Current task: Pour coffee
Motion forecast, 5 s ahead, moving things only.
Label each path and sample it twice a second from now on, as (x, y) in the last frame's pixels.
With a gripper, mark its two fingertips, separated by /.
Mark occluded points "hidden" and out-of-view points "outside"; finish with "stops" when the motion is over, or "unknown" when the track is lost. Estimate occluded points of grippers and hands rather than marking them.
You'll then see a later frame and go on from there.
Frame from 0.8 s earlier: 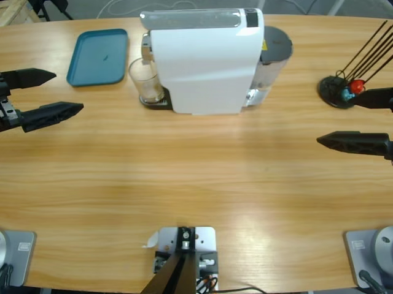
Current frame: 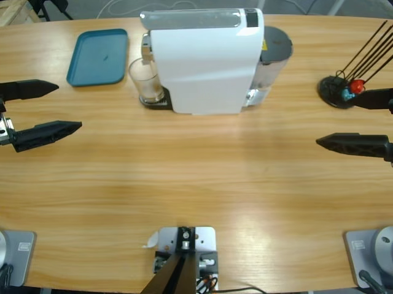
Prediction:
clear glass cup: (146, 80) (146, 80) (146, 80) (146, 80) (146, 80) (146, 80) (146, 80) (145, 81) (142, 81) (124, 67) (103, 48)
robot's left gripper: (41, 90)/(61, 129) (39, 90)/(59, 127) (33, 84)/(54, 118) (39, 67)/(57, 100) (82, 56)/(93, 88) (116, 50)/(127, 82) (129, 54)/(140, 85) (146, 66)/(146, 66) (145, 72)/(145, 72) (86, 39)/(86, 39) (76, 9)/(76, 9)

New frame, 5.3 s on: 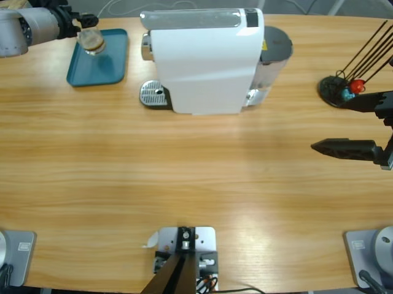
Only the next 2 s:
clear glass cup: (90, 37) (91, 43) (91, 47) stops
robot's left gripper: (80, 20)/(80, 20) (70, 29)/(100, 32) (71, 33)/(100, 36) (34, 42)/(70, 53) outside/(2, 166)
robot's right gripper: (329, 147)/(357, 106) (329, 146)/(357, 106) (329, 147)/(357, 106) (336, 151)/(364, 111) (358, 157)/(388, 118)

